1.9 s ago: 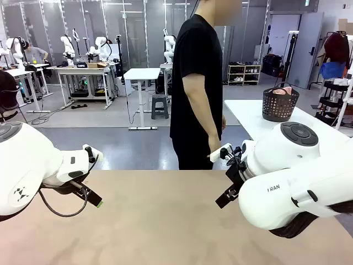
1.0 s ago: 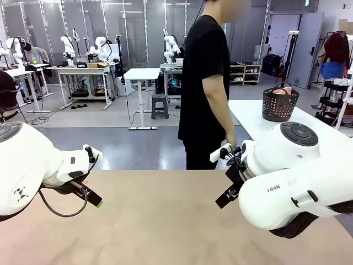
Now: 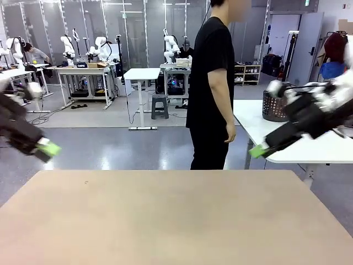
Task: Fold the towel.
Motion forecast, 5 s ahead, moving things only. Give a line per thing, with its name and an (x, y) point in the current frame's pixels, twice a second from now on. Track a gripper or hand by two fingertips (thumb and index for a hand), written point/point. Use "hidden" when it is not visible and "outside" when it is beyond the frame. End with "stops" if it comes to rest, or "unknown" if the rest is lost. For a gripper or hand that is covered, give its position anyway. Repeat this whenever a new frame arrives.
black perforated basket: (280, 104) (280, 104) (280, 104) (280, 104) (280, 104) (278, 103) (271, 100) (259, 108) (232, 129) (221, 144) (241, 168)
pink towel: (280, 101) (280, 101) (280, 101) (280, 101) (280, 101) (278, 100) (270, 97) (258, 107) (232, 125) (220, 138) (240, 162)
hand on the left: (235, 136)/(229, 142) (241, 138)/(235, 144) (241, 139)/(236, 145) (242, 140)/(236, 146) (249, 131)/(244, 137) (274, 98)/(273, 106) (263, 99)/(265, 109) (241, 108)/(244, 116) (208, 110)/(208, 119) (192, 105)/(191, 111) (232, 124)/(230, 135)
hand on the right: outside outside outside outside outside (263, 86)/(264, 90) (253, 93)/(256, 97) (245, 100)/(246, 104) (227, 109)/(230, 113) (223, 118)/(228, 121) (243, 138)/(250, 139)
robot's left gripper: (55, 154)/(50, 161) outside outside stops
robot's right gripper: (262, 157)/(254, 155) (325, 163)/(334, 145) (343, 154)/outside stops

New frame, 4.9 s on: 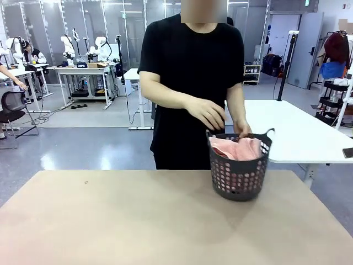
black perforated basket: (239, 166) (252, 173) (257, 175) (271, 176) (278, 176) stops
pink towel: (237, 160) (252, 171) (236, 117) (186, 165) (163, 192) (167, 191) (172, 189) (177, 185) (170, 175) (165, 171) (167, 172)
hand on the left: (226, 115)/(224, 127) (258, 161)/(254, 167) (216, 105)/(214, 115) (181, 139)/(174, 150) (175, 160)/(164, 170) (181, 161)/(173, 169) (185, 161)/(178, 167) (185, 155)/(180, 163) (180, 147)/(171, 159) (176, 136)/(170, 148) (168, 139)/(165, 149)
hand on the right: (241, 136)/(248, 137) (251, 144)/(260, 144) (255, 134)/(260, 144) (260, 138)/(257, 145) (216, 146)/(217, 156) (188, 158)/(196, 172) (190, 160)/(198, 171) (189, 149)/(193, 154) (200, 110)/(199, 115) (219, 103)/(210, 119) (218, 128)/(216, 138)

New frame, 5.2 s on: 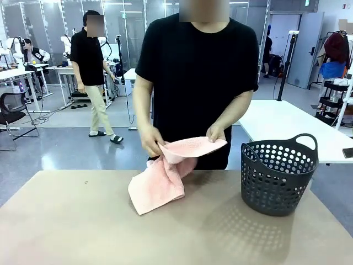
pink towel: (169, 173) (156, 170) (153, 171) (156, 172) (159, 173) (160, 174) (160, 174) (158, 172) (156, 169) (156, 167) (155, 165)
hand on the left: (164, 144)/(161, 153) (111, 149)/(113, 157) (85, 136)/(81, 141) (91, 137)/(90, 141) (97, 138)/(100, 140) (99, 138)/(104, 140) (97, 137)/(102, 140) (90, 135)/(95, 139) (87, 131)/(93, 135) (87, 129)/(92, 133) (86, 126)/(92, 131)
hand on the right: (212, 141)/(216, 143) (205, 129)/(202, 139) (211, 135)/(216, 140) (215, 137)/(218, 141) (219, 138)/(221, 142) (221, 139)/(224, 144) (224, 139)/(227, 144) (225, 137)/(227, 142) (224, 136)/(226, 140) (224, 133)/(226, 138) (223, 130)/(226, 135)
robot's left gripper: outside outside outside outside outside outside (6, 145)/(22, 130) (6, 146)/(23, 130) (47, 138)/(63, 117) (82, 116)/(93, 98) (96, 118)/(105, 102)
robot's right gripper: (345, 154)/outside (345, 154)/outside (345, 154)/outside (345, 154)/outside (340, 140)/(349, 135) (304, 124)/(316, 136) (274, 121)/(287, 140) (275, 121)/(289, 140) (251, 113)/(262, 132) (232, 99)/(239, 116) (212, 105)/(217, 121)

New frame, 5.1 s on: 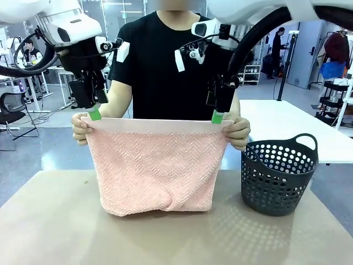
hand on the left: (86, 126)/(92, 130) (85, 125)/(91, 129) (85, 122)/(89, 128) (85, 121)/(89, 126) (89, 124)/(93, 128) (105, 145)/(108, 151) (123, 166)/(122, 174) (134, 173)/(130, 183) (137, 168)/(133, 177) (135, 158)/(129, 166) (132, 148)/(126, 155)
hand on the right: (223, 130)/(226, 135) (223, 128)/(227, 133) (224, 126)/(227, 131) (224, 124)/(228, 129) (223, 125)/(225, 130) (218, 144)/(218, 151) (212, 164)/(213, 174) (210, 174)/(212, 185) (207, 166)/(209, 177) (202, 146)/(201, 154) (202, 132)/(199, 139)
robot's left gripper: (97, 119)/(106, 103) (99, 128)/(106, 113) (104, 136)/(106, 131) (107, 135)/(107, 135) stops
robot's right gripper: (211, 106)/(215, 122) (210, 117)/(213, 133) (208, 134)/(209, 139) (209, 137)/(209, 137) stops

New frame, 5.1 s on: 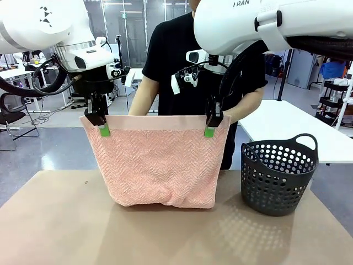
pink towel: (158, 161) (158, 156) (158, 134) (157, 144) (156, 155) (156, 161) (156, 161) (156, 161) (156, 159) (155, 157) (154, 155)
hand on the left: (131, 146)/(125, 153) (116, 101)/(111, 107) (109, 40)/(106, 46) (99, 69)/(99, 77) (90, 98)/(92, 109) (85, 116)/(89, 128) (85, 116)/(91, 127) (86, 115)/(92, 125) (87, 113)/(92, 122) (82, 111)/(90, 119) (79, 108)/(87, 115)
hand on the right: (202, 129)/(199, 136) (224, 105)/(222, 113) (237, 61)/(234, 68) (231, 81)/(229, 90) (226, 101)/(223, 112) (222, 113)/(220, 125) (222, 114)/(220, 125) (223, 114)/(220, 124) (223, 113)/(219, 122) (221, 108)/(217, 117) (221, 105)/(217, 114)
robot's left gripper: (107, 135)/(107, 135) (107, 135)/(107, 135) (107, 135)/(107, 135) (107, 135)/(107, 135) (107, 135)/(107, 135) (107, 135)/(107, 135) (107, 135)/(107, 135) (106, 137)/(108, 133) (103, 135)/(109, 121) (105, 114)/(111, 96) (103, 114)/(109, 94)
robot's right gripper: (208, 136)/(208, 136) (208, 136)/(208, 136) (208, 136)/(208, 136) (208, 136)/(208, 136) (208, 136)/(208, 136) (208, 136)/(208, 136) (208, 136)/(208, 136) (208, 135)/(208, 137) (207, 123)/(209, 137) (203, 102)/(205, 117) (200, 96)/(205, 117)

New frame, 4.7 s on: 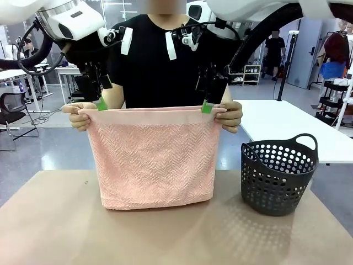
pink towel: (154, 156) (154, 154) (154, 152) (154, 150) (154, 150) (154, 150) (154, 151) (154, 151) (155, 150) (155, 142) (155, 135)
hand on the left: (79, 110)/(88, 117) (79, 106)/(87, 113) (78, 103)/(86, 109) (78, 101)/(85, 107) (78, 101)/(85, 108) (78, 101)/(85, 108) (78, 112)/(87, 123) (89, 144)/(93, 155) (105, 173)/(101, 182) (109, 138)/(105, 146) (114, 104)/(109, 110)
hand on the right: (220, 106)/(216, 115) (222, 104)/(218, 112) (225, 102)/(220, 109) (227, 101)/(221, 107) (226, 100)/(221, 106) (226, 99)/(221, 105) (228, 109)/(222, 120) (222, 140)/(218, 153) (215, 168)/(215, 180) (220, 138)/(220, 150) (224, 109)/(224, 120)
robot's left gripper: (104, 109)/(110, 89) (103, 116)/(109, 96) (103, 120)/(110, 100) (110, 122)/(112, 115) (110, 118)/(111, 117) stops
robot's right gripper: (200, 93)/(204, 112) (200, 99)/(205, 119) (199, 102)/(203, 122) (200, 113)/(202, 124) (200, 115)/(202, 122) (201, 117)/(201, 118) stops

